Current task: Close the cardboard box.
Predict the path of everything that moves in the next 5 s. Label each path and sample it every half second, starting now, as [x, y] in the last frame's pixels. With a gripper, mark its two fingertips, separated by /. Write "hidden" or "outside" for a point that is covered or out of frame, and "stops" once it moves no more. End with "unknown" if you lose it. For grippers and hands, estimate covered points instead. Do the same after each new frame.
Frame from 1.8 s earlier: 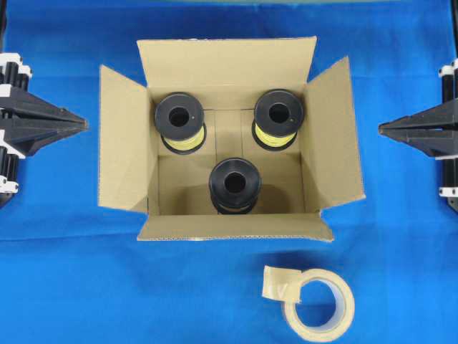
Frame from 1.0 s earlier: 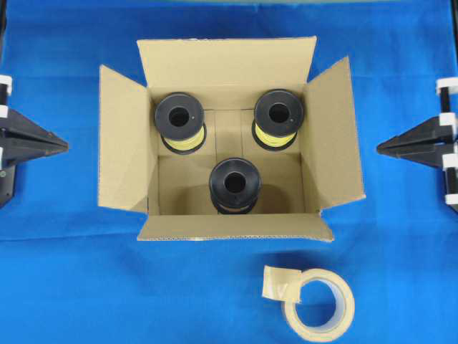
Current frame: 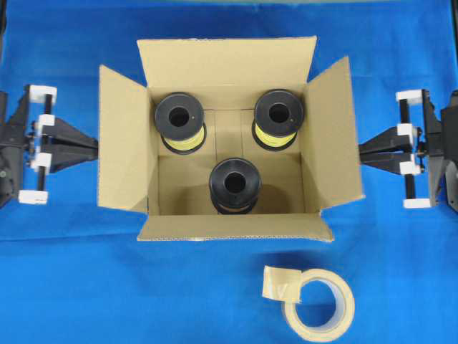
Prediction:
cardboard box: [231, 142] [231, 141] [231, 140] [231, 140] [231, 136] [230, 132] [230, 132] [230, 132] [230, 132] [230, 128] [230, 123]
robot's left gripper: [107, 151]/[107, 154] [159, 151]/[159, 154] [194, 159]/[194, 163] [208, 160]/[208, 163] [250, 98]/[251, 101] [266, 79]/[266, 82] [266, 80]/[266, 83] stops
robot's right gripper: [346, 160]/[346, 154] [311, 158]/[311, 152] [275, 165]/[275, 159] [273, 164]/[273, 159] [272, 166]/[273, 161] [271, 167]/[271, 162] [269, 167]/[270, 161] [292, 206]/[291, 199] [322, 293]/[318, 286] [314, 285]/[311, 278] [304, 198]/[303, 192]

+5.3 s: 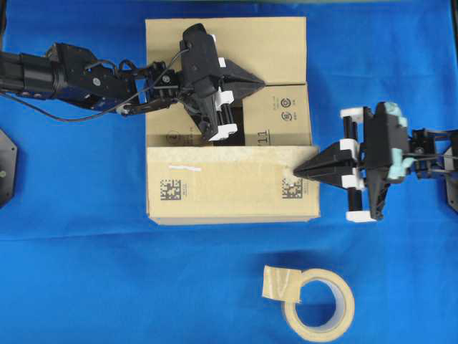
cardboard box: [230, 123] [230, 123] [230, 123] [230, 123] [230, 124] [230, 126] [231, 137] [232, 153] stops
robot's left gripper: [264, 84]/[265, 87] [264, 85]/[265, 88] [262, 64]/[262, 67] outside outside [216, 5]/[217, 8] [217, 37]/[217, 40] [200, 93]/[201, 97] [192, 124]/[192, 127] [191, 128]/[192, 130] [192, 132]/[193, 135]
robot's right gripper: [298, 177]/[298, 171] [296, 178]/[296, 173] [295, 178]/[295, 173] [294, 178]/[294, 172] [293, 177]/[293, 171] [293, 177]/[293, 172] [292, 177]/[292, 171] [292, 177]/[292, 171] [291, 174]/[291, 169] [289, 149]/[290, 143] [293, 144]/[294, 139]

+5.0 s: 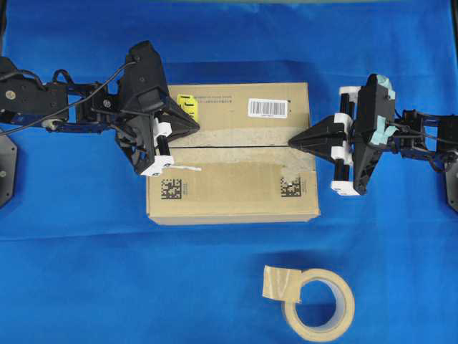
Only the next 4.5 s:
robot's left gripper: [192, 132]/[193, 135] [189, 133]/[190, 136] [169, 132]/[170, 135] [161, 143]/[161, 147] [164, 148]/[164, 151] stops

